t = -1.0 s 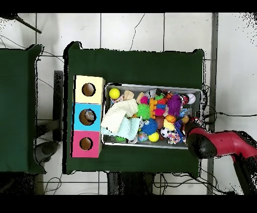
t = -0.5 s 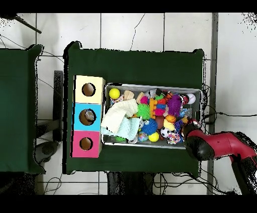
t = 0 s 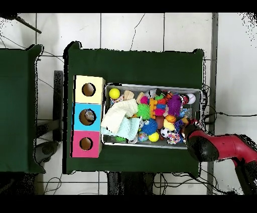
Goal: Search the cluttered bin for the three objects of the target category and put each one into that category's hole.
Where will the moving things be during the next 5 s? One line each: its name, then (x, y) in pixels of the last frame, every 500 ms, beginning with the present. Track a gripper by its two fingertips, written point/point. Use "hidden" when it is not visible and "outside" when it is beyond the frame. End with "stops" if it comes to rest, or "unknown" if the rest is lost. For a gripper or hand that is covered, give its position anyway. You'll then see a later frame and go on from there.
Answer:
gripper: (182, 124)/(187, 119) (184, 121)/(190, 116) (185, 117)/(191, 112) (180, 113)/(187, 107) (175, 111)/(181, 105) (175, 112)/(182, 106) (176, 114)/(182, 109) (168, 117)/(176, 112) (134, 116)/(142, 112) (108, 115)/(116, 111) (120, 113)/(129, 109)

